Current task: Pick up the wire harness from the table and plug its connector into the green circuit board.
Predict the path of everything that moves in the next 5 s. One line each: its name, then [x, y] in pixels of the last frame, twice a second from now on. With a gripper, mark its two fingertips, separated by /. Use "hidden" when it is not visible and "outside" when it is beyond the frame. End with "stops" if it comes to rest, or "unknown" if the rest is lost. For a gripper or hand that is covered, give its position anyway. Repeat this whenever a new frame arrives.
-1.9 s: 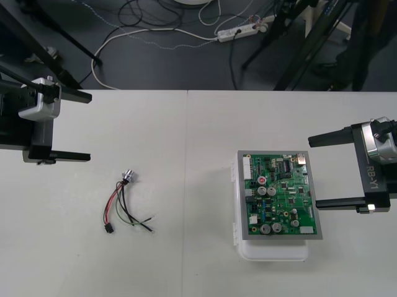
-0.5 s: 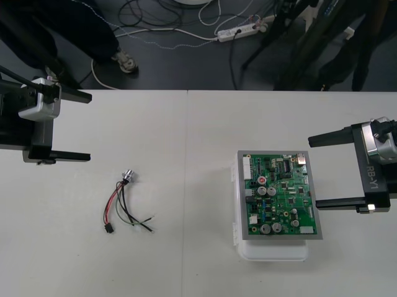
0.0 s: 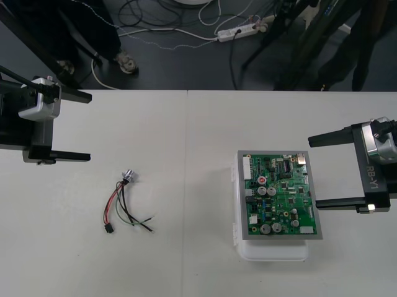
robot's left gripper: [85, 157]/[88, 105] [85, 157]/[88, 105] [85, 157]/[88, 105] [86, 163]/[90, 112] [86, 163]/[89, 113] [77, 164]/[88, 114] [71, 179]/[98, 138] [66, 187]/[100, 162] [87, 179]/[119, 182] [96, 173]/[127, 183] [91, 164]/[121, 178]
robot's right gripper: [315, 199]/[309, 144] [315, 199]/[309, 144] [315, 199]/[309, 144] [315, 201]/[309, 147] [312, 200]/[306, 147] [296, 199]/[292, 144] [270, 214]/[268, 161] [244, 216]/[248, 163] [236, 225]/[238, 170] [238, 228]/[235, 174] [228, 223]/[227, 168]

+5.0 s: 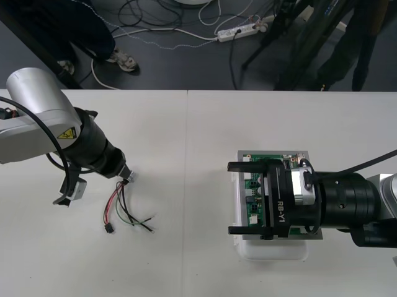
wire harness: [126, 204] [126, 204] [126, 204] [126, 204] [126, 204] [126, 203] [126, 203] [129, 201] [134, 194] [136, 185] [133, 187]
robot's left gripper: [92, 164]/[121, 178] [103, 166]/[131, 182] [109, 169]/[136, 185] [109, 170]/[136, 184] [110, 172]/[136, 187] [117, 174]/[133, 184] [120, 176]/[129, 181] [121, 175]/[130, 180] [125, 172]/[135, 176] [125, 155]/[135, 158] [112, 156]/[123, 156]

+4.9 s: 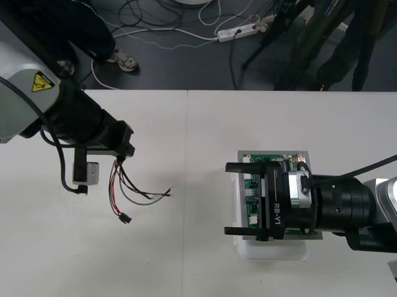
wire harness: [134, 184] [127, 197] [134, 201] [142, 199] [151, 196] [152, 179] [159, 172] [174, 172] [181, 163] [183, 149] [201, 164]
robot's left gripper: [116, 155]/[127, 156] [104, 168]/[114, 164] [99, 186]/[107, 175] [104, 208]/[110, 191] [117, 225]/[121, 205] [129, 227]/[131, 206] [135, 227]/[137, 207] [157, 239]/[164, 218] [151, 233]/[163, 215] [149, 210]/[163, 196] [156, 232]/[173, 219]
robot's right gripper: [224, 223]/[224, 168] [224, 224]/[224, 168] [224, 224]/[224, 169] [224, 224]/[224, 169] [224, 224]/[225, 169] [229, 223]/[229, 165] [231, 222]/[231, 164] [232, 221]/[233, 164] [233, 221]/[233, 164] [240, 220]/[239, 162] [247, 218]/[245, 161]

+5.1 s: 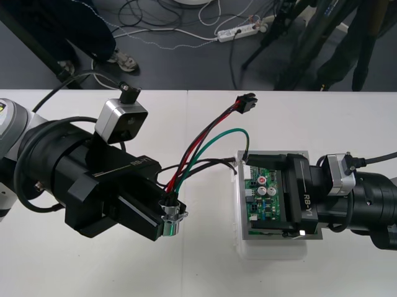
wire harness: [204, 167] [213, 180] stops
robot's left gripper: [156, 234]/[174, 221] [160, 250]/[180, 237] stops
robot's right gripper: [248, 218]/[246, 160] [272, 199]/[266, 146] [298, 174]/[280, 129] [303, 162]/[277, 119] [306, 171]/[267, 121] [305, 148]/[258, 104] [308, 137]/[252, 92] [308, 137]/[243, 91] [308, 141]/[239, 95] [308, 147]/[236, 101] [294, 140]/[244, 108]

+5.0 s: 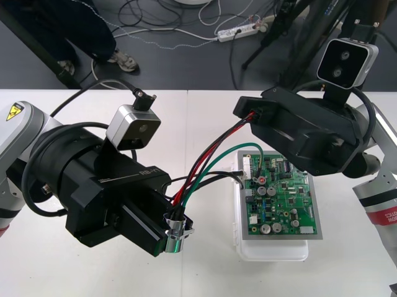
wire harness: [212, 179] [215, 182] [217, 180] [219, 178] [221, 177] [217, 171] [218, 167] [221, 165] [221, 163] stops
robot's left gripper: [158, 250]/[179, 238] [158, 250]/[179, 238] [158, 250]/[179, 238] [140, 260]/[191, 231] [135, 263]/[194, 229] [140, 255]/[193, 220] [117, 211]/[168, 178] [92, 201]/[140, 167] [113, 200]/[144, 155] [129, 201]/[148, 136] [137, 192]/[147, 121]
robot's right gripper: [294, 140]/[244, 108] [274, 123]/[265, 118] [274, 123]/[265, 119] [274, 123]/[265, 119] [274, 123]/[265, 119] [274, 123]/[265, 118] [274, 123]/[265, 118] [273, 122]/[264, 117] [272, 120]/[263, 116] stops

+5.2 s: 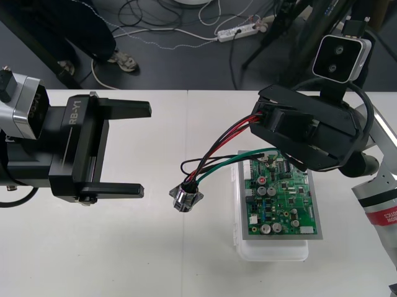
wire harness: [220, 160] [206, 157] [200, 155] [199, 159] [200, 158] [202, 154] [198, 157] [191, 162] stops
robot's left gripper: [139, 190]/[148, 118] [139, 189]/[148, 118] [140, 189]/[148, 117] [140, 188]/[148, 117] [143, 190]/[152, 118] [143, 189]/[152, 118] [143, 187]/[151, 117] [147, 194]/[157, 122] [152, 198]/[163, 126] [159, 196]/[170, 123] [173, 196]/[183, 123]
robot's right gripper: [270, 117]/[261, 113] [243, 116]/[237, 112] [227, 127]/[223, 122] [207, 144]/[207, 137] [216, 140]/[216, 133] [214, 141]/[215, 133] [209, 142]/[209, 133] [203, 151]/[204, 142] stops

